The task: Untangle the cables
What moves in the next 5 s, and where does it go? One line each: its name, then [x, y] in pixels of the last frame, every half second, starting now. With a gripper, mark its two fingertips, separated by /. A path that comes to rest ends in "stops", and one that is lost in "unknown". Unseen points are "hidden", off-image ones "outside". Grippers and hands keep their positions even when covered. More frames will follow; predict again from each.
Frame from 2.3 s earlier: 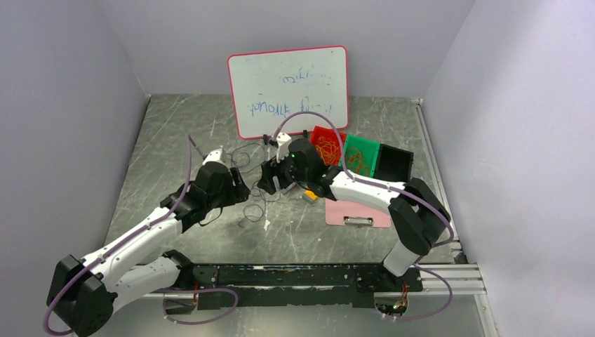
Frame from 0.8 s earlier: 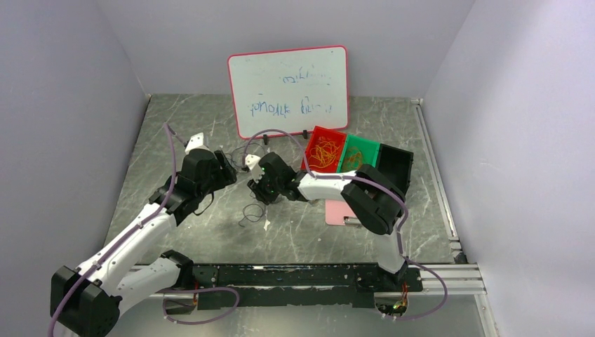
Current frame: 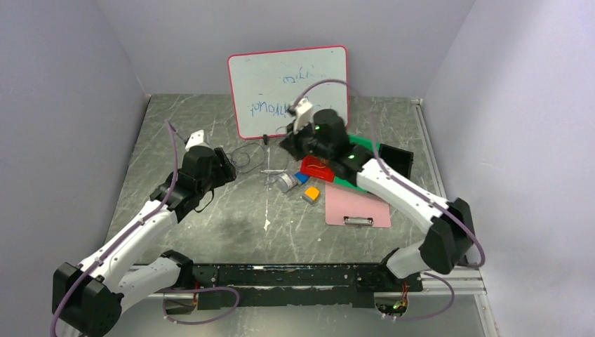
thin purple cable: [273, 154] [377, 138] [394, 160] [391, 168] [390, 172] [390, 173] [390, 173] hidden hidden hidden [390, 173]
thin purple cable: [245, 157] [245, 157] [245, 157] [245, 157] [245, 157] [245, 158] [241, 160] [238, 160] [235, 161] [229, 172] [241, 189]
robot's left gripper: [218, 173]/[234, 167] [228, 169]/[243, 165] [232, 164]/[248, 161] [230, 159]/[246, 157] [228, 159]/[245, 156] [227, 159]/[243, 156] [218, 159]/[236, 154] [220, 153]/[239, 150] [224, 162]/[233, 160] [224, 175]/[224, 175] [242, 189]/[243, 189]
robot's right gripper: [281, 143]/[281, 143] [377, 118]/[377, 118] [422, 145]/[422, 145] [405, 154]/[405, 154] [390, 163]/[390, 163] [395, 149]/[402, 154] [390, 133]/[399, 137] [342, 141]/[352, 142] [338, 144]/[347, 145] [328, 144]/[337, 144] [285, 167]/[292, 163]

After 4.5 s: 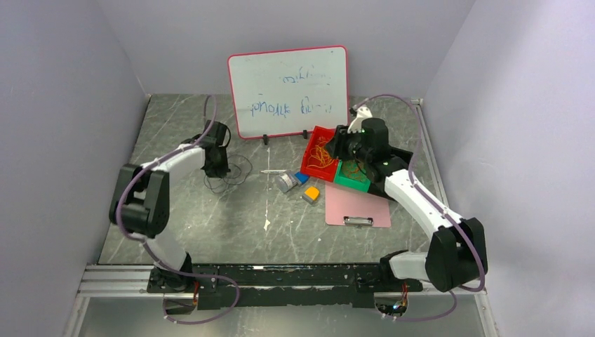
thin purple cable: [228, 174] [243, 190] [243, 191] [243, 192] [243, 192] [243, 192] [243, 192] [243, 192] [243, 192] [244, 190] [249, 184]
robot's left gripper: [224, 176]/[224, 176] [243, 189]/[243, 189] [235, 187]/[246, 185] [217, 176]/[230, 171] [213, 179]/[225, 173] stops
robot's right gripper: [325, 146]/[334, 145] [282, 168]/[289, 164] [264, 182]/[270, 176] [253, 191]/[259, 183] [243, 191]/[249, 183] [248, 188]/[248, 188] [242, 176]/[247, 169] [241, 203]/[246, 190] [244, 201]/[249, 191] [246, 199]/[249, 193] [246, 185]/[246, 185]

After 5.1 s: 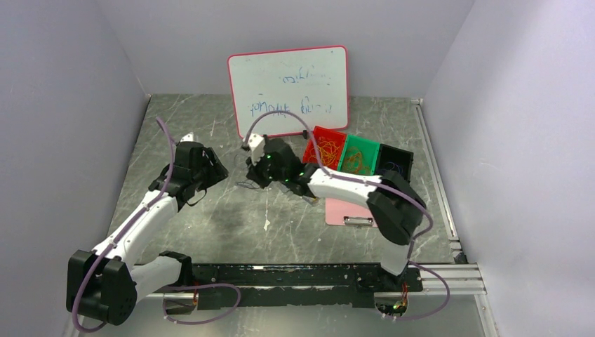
thin purple cable: [250, 182] [268, 151] [298, 121] [357, 122] [392, 149] [392, 164] [389, 170] stops
robot's left gripper: [212, 178]/[226, 170] [217, 176]/[231, 169] [223, 176]/[236, 170] [226, 160]/[240, 155] [226, 131]/[242, 128] [226, 123]/[244, 121] [227, 129]/[244, 128] stops
robot's right gripper: [248, 175]/[248, 175] [272, 146]/[272, 146] [290, 122]/[290, 122] [370, 106]/[370, 106] [403, 128]/[403, 128] [397, 146]/[397, 146] [394, 160]/[394, 160] [389, 171]/[389, 171] [388, 172]/[388, 172] [388, 159]/[396, 163] [390, 158]/[404, 165]

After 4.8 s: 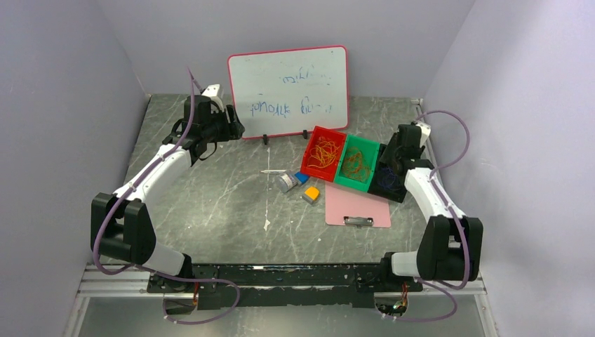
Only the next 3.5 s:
robot's left gripper: [228, 129]/[244, 128] [228, 130]/[244, 128] [228, 130]/[244, 128] [228, 130]/[244, 128] [228, 130]/[244, 129] [227, 130]/[245, 129] [215, 130]/[240, 128] [193, 132]/[220, 128]
robot's right gripper: [389, 157]/[402, 163] [391, 163]/[405, 172] [388, 170]/[399, 177] [386, 173]/[386, 173] [383, 167]/[388, 170] [386, 151]/[398, 158] [373, 120]/[395, 125] [363, 128]/[391, 131]

